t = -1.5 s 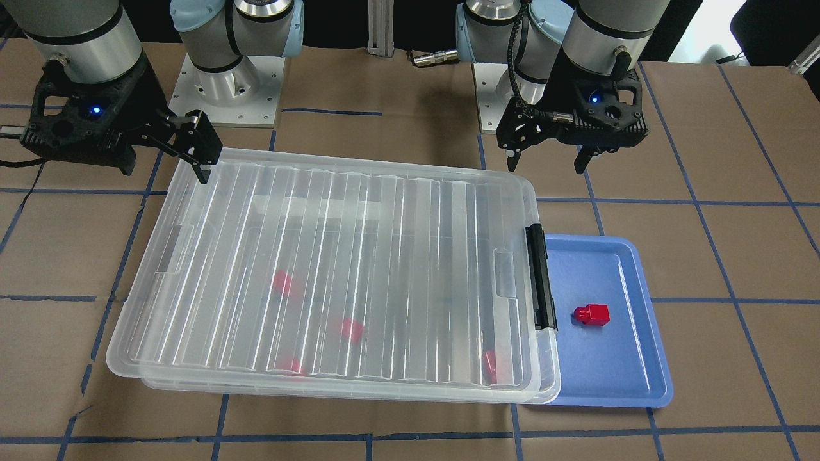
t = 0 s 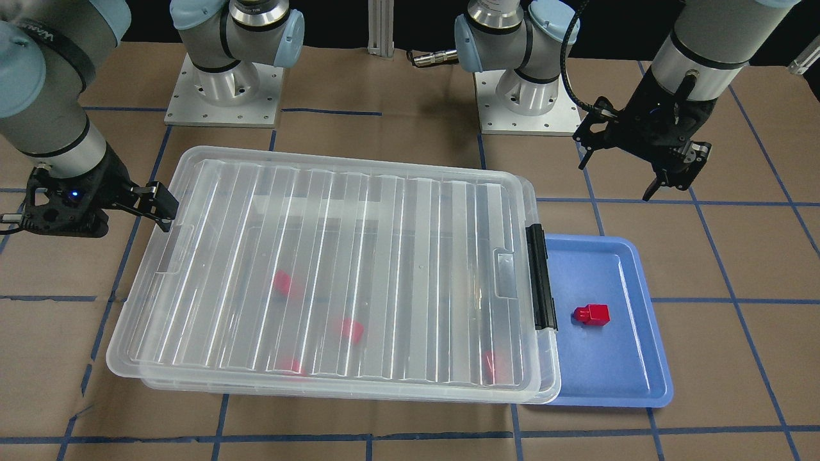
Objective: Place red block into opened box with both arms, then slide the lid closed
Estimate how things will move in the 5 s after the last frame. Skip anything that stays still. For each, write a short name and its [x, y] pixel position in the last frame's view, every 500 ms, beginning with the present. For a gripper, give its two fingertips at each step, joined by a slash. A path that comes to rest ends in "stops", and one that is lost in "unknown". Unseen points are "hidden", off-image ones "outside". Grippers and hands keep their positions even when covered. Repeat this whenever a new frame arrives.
clear plastic lid: [336, 271] [336, 271] [326, 271] [312, 271] [296, 271] [281, 270] [267, 270] [254, 269] [241, 269] [227, 268] [213, 268]
red block: [591, 315] [591, 315] [591, 315] [591, 315] [591, 315] [591, 313] [591, 308] [592, 302] [580, 294] [536, 279] [492, 264]
robot's left gripper: [640, 196]/[583, 167] [627, 213]/[582, 176] [615, 242]/[582, 202] [615, 272]/[593, 230] [612, 308]/[597, 264] [603, 331]/[592, 287] [593, 328]/[586, 290] [594, 320]/[590, 303] [595, 296]/[591, 278] [566, 261]/[561, 241] [498, 269]/[495, 250]
robot's right gripper: [166, 226]/[108, 222] [174, 224]/[117, 222] [163, 223]/[106, 221] [147, 222]/[89, 221] [130, 221]/[71, 220] [121, 221]/[61, 221] [112, 222]/[51, 222] [98, 222]/[36, 222] [86, 221]/[24, 221] [68, 220]/[5, 221] [55, 217]/outside

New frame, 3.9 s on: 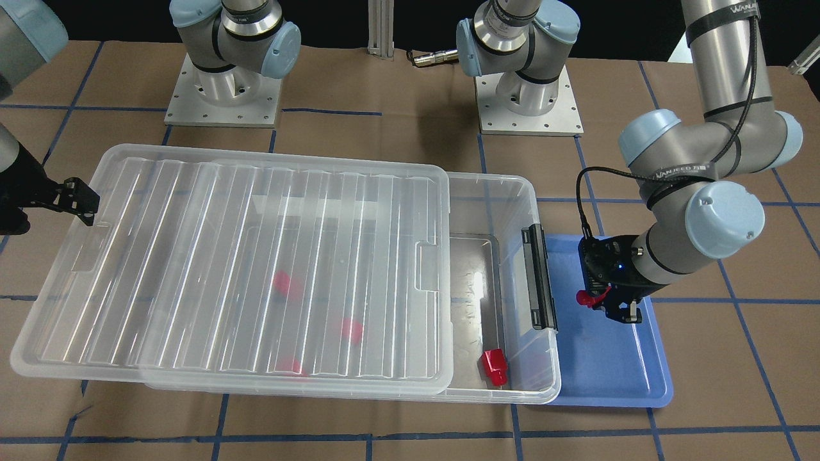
clear plastic lid: [245, 269] [231, 268] [216, 268] stops
red block: [592, 298] [548, 283] [504, 268] [478, 274] [463, 293] [458, 301] stops
robot's left gripper: [596, 306]/[592, 288] [581, 267]/[577, 247] [511, 263]/[508, 244] [473, 285]/[470, 267] [460, 303]/[459, 286] [465, 312]/[462, 290] [478, 306]/[472, 260] [505, 236]/[492, 185] [546, 201]/[502, 157] [563, 191]/[500, 169] [566, 186]/[501, 180]
robot's right gripper: [89, 221]/[27, 221] [74, 220]/[10, 221] [58, 218]/outside [33, 215]/outside [16, 207]/outside [97, 195]/[21, 187] [200, 182]/[130, 172] [215, 172]/[147, 162] [205, 175]/[137, 165] [127, 192]/[56, 186] [35, 215]/outside

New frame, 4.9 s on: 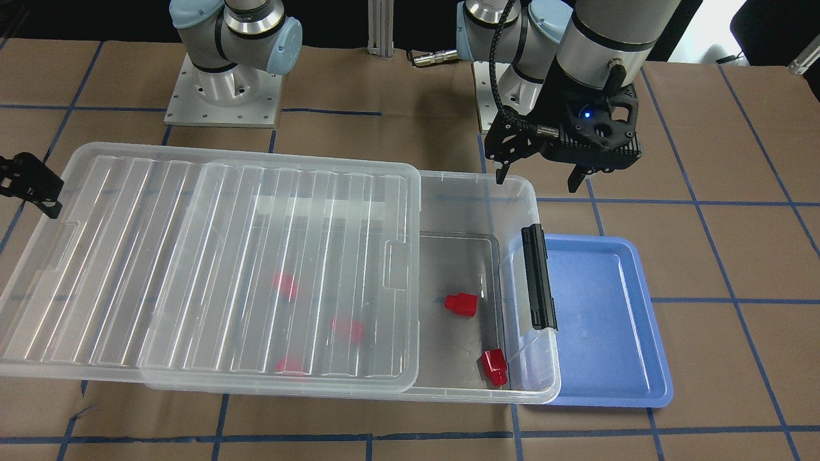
clear plastic lid: [211, 268] [211, 268] [211, 268] [218, 269] [229, 271] [239, 273] [264, 273] [289, 273] [311, 273] [325, 272] [332, 272]
robot's right gripper: [55, 211]/outside [0, 227]/outside [19, 228]/outside [34, 225]/outside [46, 228]/outside [63, 233]/[9, 229] [87, 238]/[32, 237] [111, 238]/[57, 240] [130, 236]/[79, 239] [143, 234]/[92, 239] [151, 233]/[100, 240]

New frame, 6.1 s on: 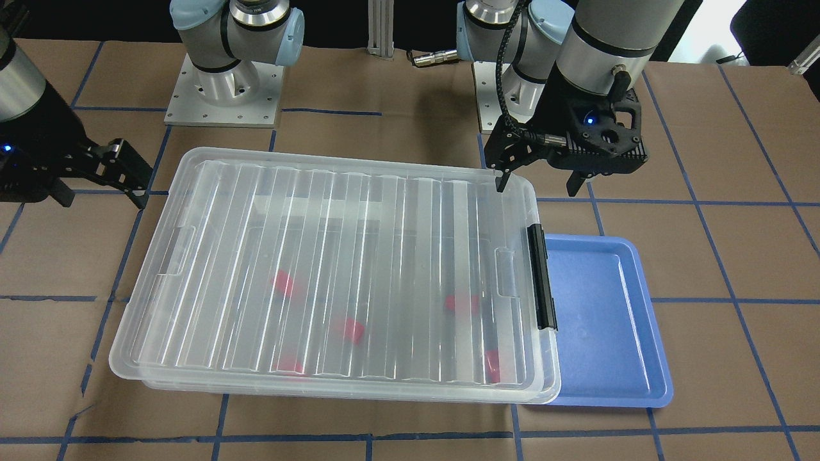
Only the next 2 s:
robot's right gripper: [147, 200]/[78, 196] [198, 176]/[129, 164] [206, 162]/[137, 149] [209, 157]/[140, 144] [209, 157]/[141, 144]

